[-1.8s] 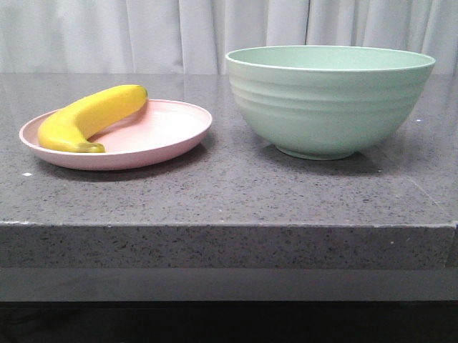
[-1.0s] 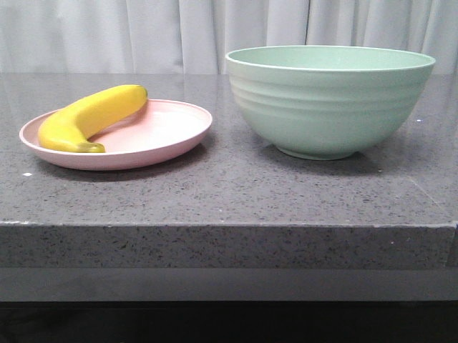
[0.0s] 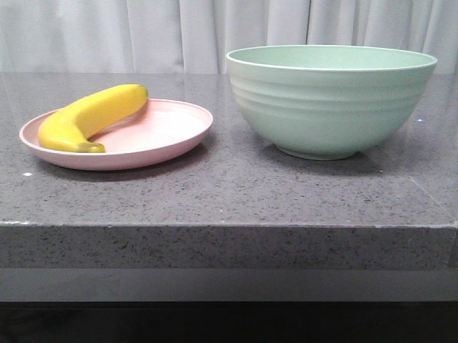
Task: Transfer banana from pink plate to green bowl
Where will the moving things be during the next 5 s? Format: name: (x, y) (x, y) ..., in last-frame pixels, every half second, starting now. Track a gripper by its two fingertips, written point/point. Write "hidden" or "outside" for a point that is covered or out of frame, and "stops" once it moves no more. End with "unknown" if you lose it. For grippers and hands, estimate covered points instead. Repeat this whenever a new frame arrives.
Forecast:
yellow banana: (90, 116) (90, 116) (90, 116) (90, 116) (90, 116) (90, 116) (92, 113) (102, 21) hidden hidden hidden
left gripper: outside outside outside outside (32, 119)/(110, 123) (44, 125)/(105, 130) (50, 123)/(103, 128) (60, 33)/(114, 38) outside outside outside

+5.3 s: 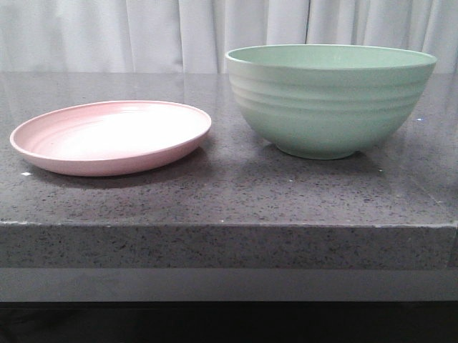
yellow banana: hidden hidden hidden (299, 58) (293, 73) (295, 80) stops
right gripper: outside outside outside (288, 22)/(318, 16) (284, 44)/(312, 36) (293, 27)/(305, 22) (301, 16)/(309, 12) outside outside outside outside

